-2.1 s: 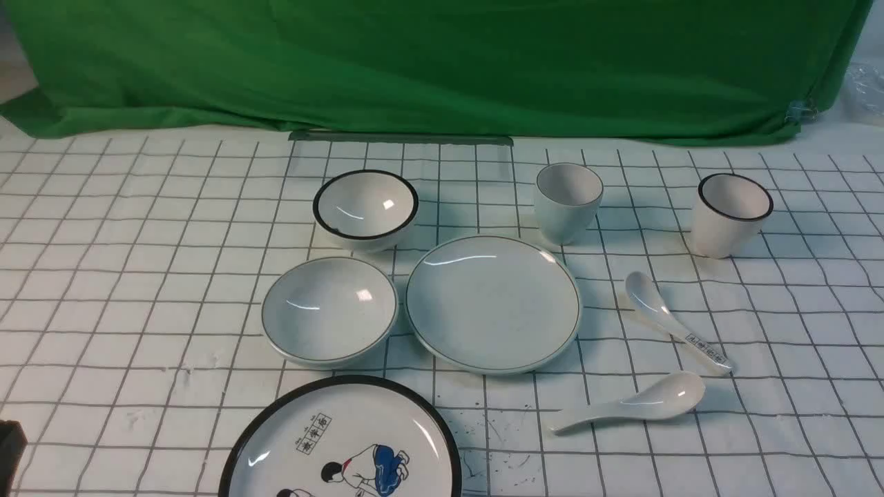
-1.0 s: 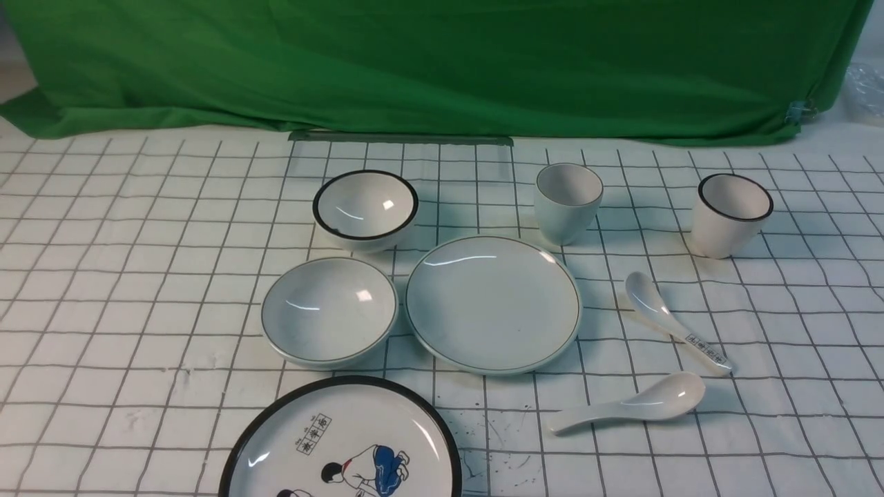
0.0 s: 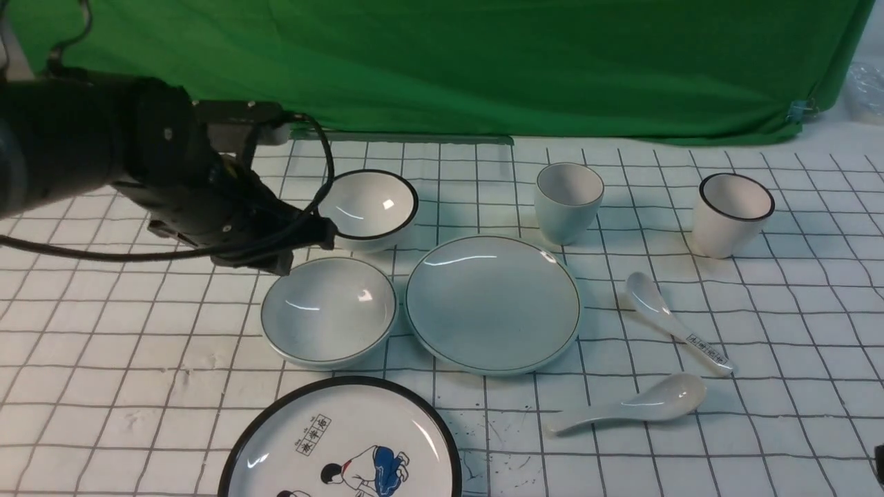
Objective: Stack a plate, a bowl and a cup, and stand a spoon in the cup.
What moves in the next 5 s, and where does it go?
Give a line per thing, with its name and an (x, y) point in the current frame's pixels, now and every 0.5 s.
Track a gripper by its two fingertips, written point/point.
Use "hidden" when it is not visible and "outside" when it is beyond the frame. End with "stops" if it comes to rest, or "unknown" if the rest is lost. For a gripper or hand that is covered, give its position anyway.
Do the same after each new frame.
pale bowl with thin rim: (330, 312) (333, 312) (352, 302) (432, 250) (490, 275) (494, 290) stops
pale cup with thin rim: (568, 203) (568, 203) (568, 203) (568, 203) (568, 203) (568, 203) (568, 203) (567, 193) (548, 181) (502, 270) (500, 274)
robot's left gripper: (284, 263)/(287, 263) (266, 294)/(316, 295) (280, 302)/(285, 302) (356, 231)/(360, 230) (443, 279)/(447, 279) (441, 289)/(447, 288) (428, 271)/(457, 269) (382, 196)/(382, 196) (258, 167)/(258, 167) (262, 158)/(262, 158) (265, 149)/(265, 149)
robot's right gripper: outside (837, 447)/(842, 446) (834, 443)/(842, 441) (831, 433)/(840, 431) (779, 359)/(790, 353) (666, 183)/(708, 173) (590, 167)/(636, 163) (591, 183)/(598, 183) (552, 171)/(559, 168) (518, 244)/(525, 241) (519, 253)/(547, 237)

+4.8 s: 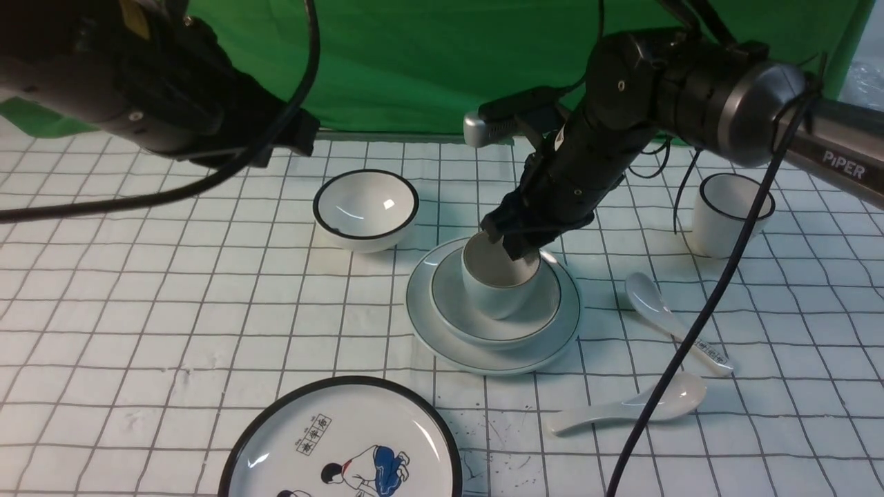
plain white ceramic spoon: (634, 403) (634, 403) (634, 403) (640, 430) (582, 239) (516, 177) (487, 199) (482, 229) (481, 239) stops
robot's left gripper: (265, 148)/(266, 148) (265, 151)/(265, 151) (262, 159)/(262, 159) (258, 172)/(258, 172) (267, 152)/(267, 152) (269, 145)/(270, 145) (269, 145)/(269, 145) (263, 143)/(264, 143) (263, 143)/(263, 143) (217, 167)/(218, 167) (81, 263)/(81, 263)
robot's right gripper: (508, 248)/(530, 238) (601, 177)/(621, 163) (609, 401)/(628, 357) (563, 437)/(573, 395) (527, 215)/(541, 201) (485, 104)/(504, 97) (453, 140)/(471, 133) (447, 156)/(471, 145) (670, 114)/(673, 112) outside outside

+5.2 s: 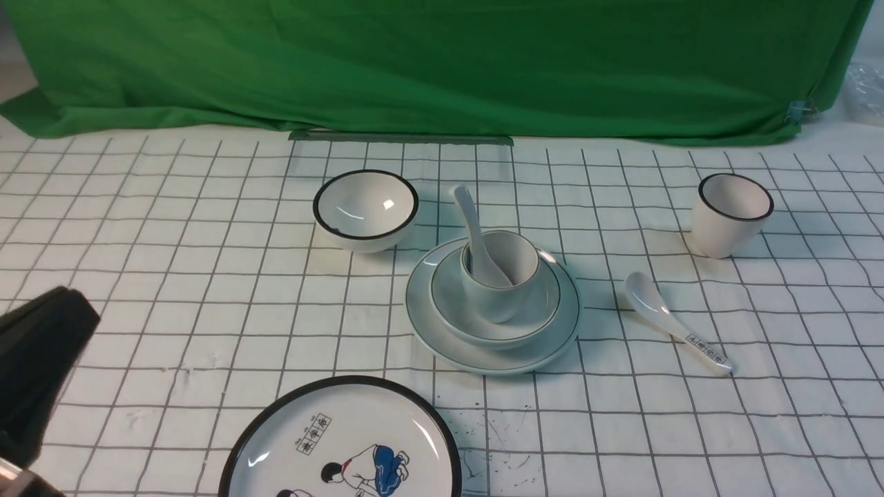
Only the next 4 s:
robot's left gripper: (81, 306)/(81, 306) (96, 366)/(96, 366) (39, 442)/(40, 442) (27, 441)/(27, 441) stops

